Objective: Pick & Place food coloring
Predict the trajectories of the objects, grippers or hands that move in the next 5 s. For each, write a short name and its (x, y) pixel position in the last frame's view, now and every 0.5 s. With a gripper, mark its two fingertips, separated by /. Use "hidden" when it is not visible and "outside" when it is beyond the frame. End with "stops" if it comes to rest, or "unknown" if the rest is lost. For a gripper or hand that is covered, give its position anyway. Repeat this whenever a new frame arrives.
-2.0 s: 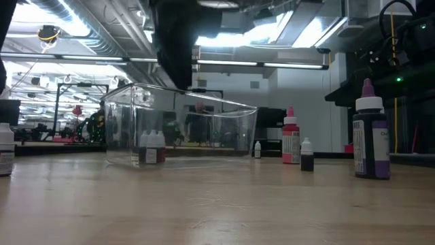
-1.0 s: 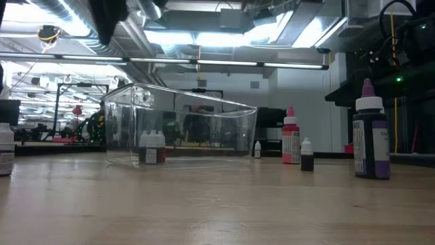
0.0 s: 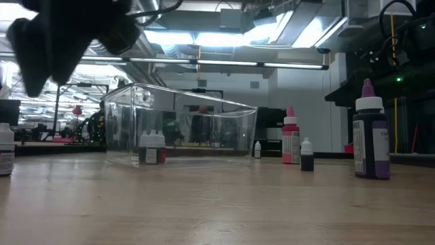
small red food coloring bottle: (3, 150) (3, 150) (3, 150) (3, 150) (3, 150) (6, 139) (24, 85) (70, 46) (135, 55) (154, 83) (150, 102)
robot's left gripper: (34, 98)/(57, 87) (11, 130)/(32, 124) (3, 151)/(21, 150) (1, 151)/(17, 150) (3, 150)/(11, 151) (6, 146)/(9, 146) (24, 83)/(26, 80) (75, 41)/(76, 38) (139, 49)/(140, 46) (154, 82)/(156, 81) (147, 104)/(150, 104)

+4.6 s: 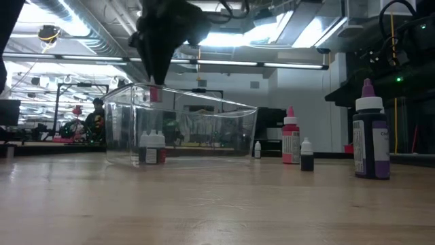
small red food coloring bottle: (156, 89) (149, 105) (141, 121) (139, 133) (138, 142) (135, 147) stops
robot's left gripper: (156, 87)/(158, 87) (145, 107)/(148, 106) (138, 120)/(142, 119) (139, 132)/(142, 132) (139, 138)/(143, 138) (133, 144)/(138, 144) (139, 128)/(151, 126) (136, 88)/(151, 80) (88, 34)/(97, 12) outside outside

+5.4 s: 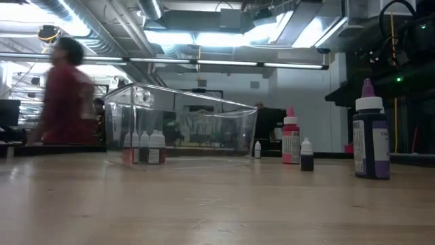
small dark food coloring bottle: hidden hidden hidden hidden hidden hidden (48, 16) (120, 57) (138, 82) (138, 102) (139, 115)
robot's left gripper: outside outside outside outside outside outside (53, 11)/(52, 6) (121, 58)/(123, 56) (146, 83)/(149, 82) (145, 99)/(148, 99) (136, 110)/(139, 111)

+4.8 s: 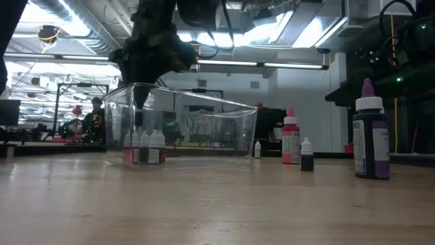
small dark food coloring bottle: (139, 114) (140, 116) (142, 119) (131, 115) (125, 118) (121, 131) (121, 137) (122, 143) stops
robot's left gripper: (134, 108)/(137, 108) (139, 113)/(143, 114) (137, 114)/(140, 114) (134, 104)/(138, 104) (119, 112)/(122, 112) (119, 126)/(122, 126) (123, 131)/(126, 131) (120, 135)/(124, 135) (121, 134)/(130, 134) (128, 114)/(140, 111) (131, 60)/(142, 48)

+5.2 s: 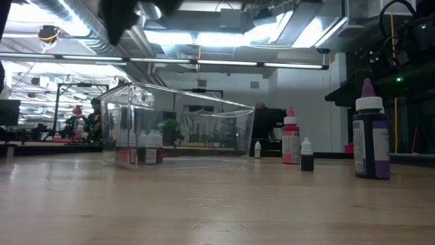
large yellow food coloring bottle: hidden hidden hidden hidden hidden hidden hidden (21, 33) (116, 36) (177, 78) (198, 112)
robot's left gripper: (114, 47)/(121, 30) (37, 36)/(31, 15) outside outside outside outside outside outside (120, 19)/(123, 12) (176, 64)/(180, 61) (198, 98)/(202, 97)

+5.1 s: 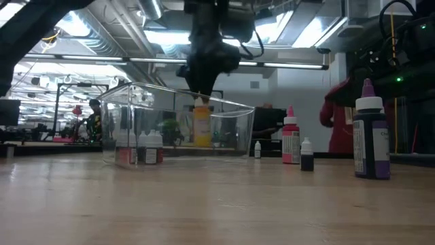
large yellow food coloring bottle: (202, 118) (202, 129) stops
robot's left gripper: (199, 104)/(204, 102) (200, 115)/(205, 114) (197, 114)/(205, 112) (203, 85)/(211, 82) (197, 24)/(207, 5) (91, 10)/outside outside outside outside outside outside

